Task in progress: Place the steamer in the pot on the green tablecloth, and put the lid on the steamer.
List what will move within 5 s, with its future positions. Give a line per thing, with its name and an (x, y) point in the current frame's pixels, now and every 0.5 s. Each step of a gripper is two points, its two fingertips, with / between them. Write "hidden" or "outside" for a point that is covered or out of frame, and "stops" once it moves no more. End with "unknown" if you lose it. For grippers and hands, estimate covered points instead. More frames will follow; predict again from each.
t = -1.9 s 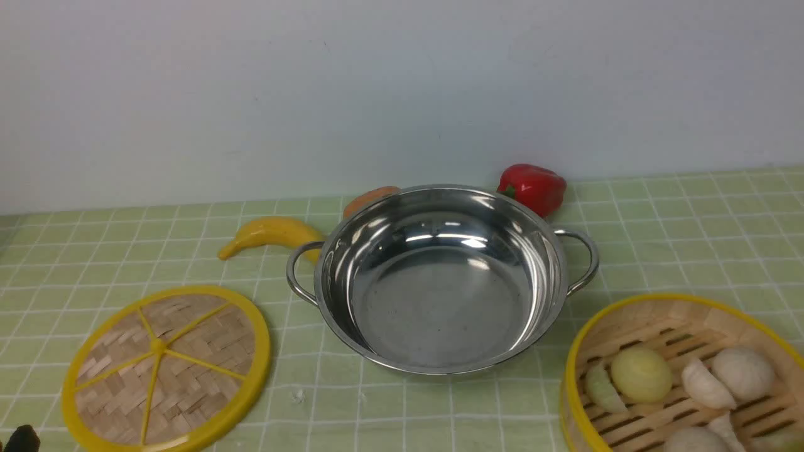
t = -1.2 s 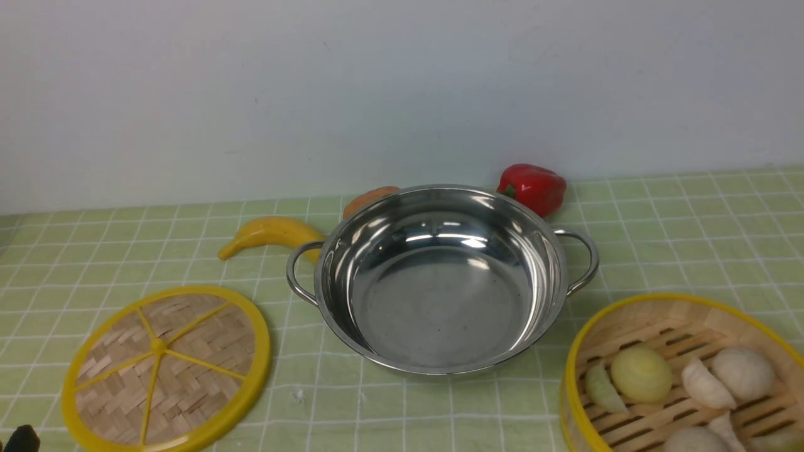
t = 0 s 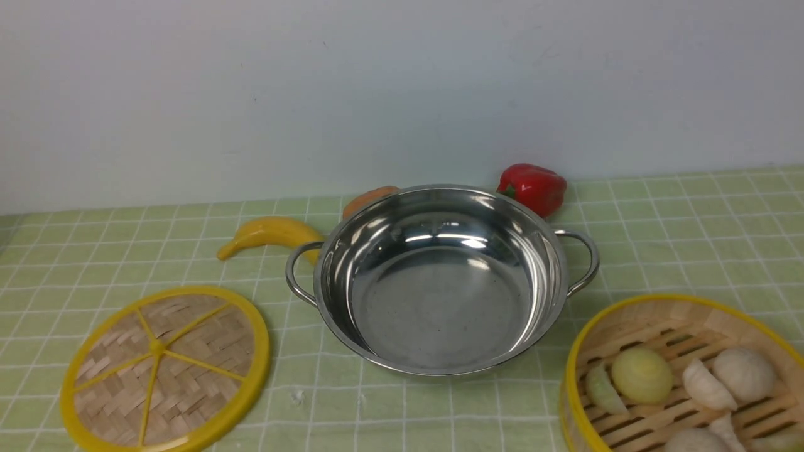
bamboo steamer with buns: (692, 399) (692, 399) (692, 399) (692, 399) (697, 396) (720, 378) (672, 324) (516, 213) (438, 255) (427, 270) (428, 270)
robot's left gripper: outside outside (30, 431)/(68, 424) (55, 425)/(91, 418) (56, 423)/(92, 417) (56, 423)/(92, 416) (57, 422)/(92, 417) (58, 414)/(94, 409) (61, 404)/(96, 399) (69, 362)/(103, 358) (116, 346)/(144, 343)
robot's right gripper: outside outside outside outside outside outside outside (619, 172)/(629, 173) (520, 216)/(529, 215) (504, 241)/(515, 241) (509, 168)/(551, 165)

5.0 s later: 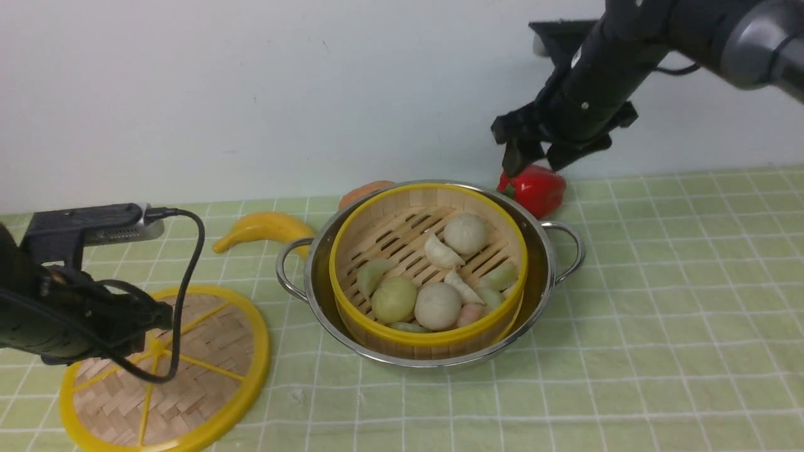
yellow-rimmed woven lid: (166, 369) (166, 369) (165, 368) (130, 336) (174, 258) (406, 226) (419, 240) (426, 255) (425, 261) stops
robot's left gripper: (116, 346)/(144, 343) (145, 350)/(171, 348) (155, 357)/(167, 355) (138, 349)/(150, 348) (127, 219)/(141, 220) (406, 206)/(418, 209) (418, 219)/(428, 222) (417, 234)/(427, 238) (415, 239)/(425, 243) (412, 253)/(414, 253) (412, 259)/(415, 260)
robot's right gripper: (509, 168)/(551, 165) outside outside outside outside outside outside stops

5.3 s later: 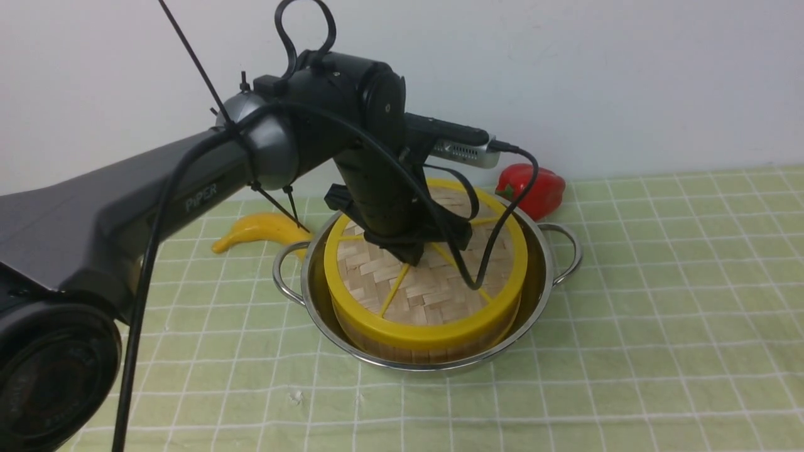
robot's left gripper: (412, 258)/(415, 259) (406, 217)/(426, 223) (358, 121)/(373, 127) (226, 134)/(226, 134) (206, 295)/(207, 295) (73, 301)/(77, 302) outside outside stops

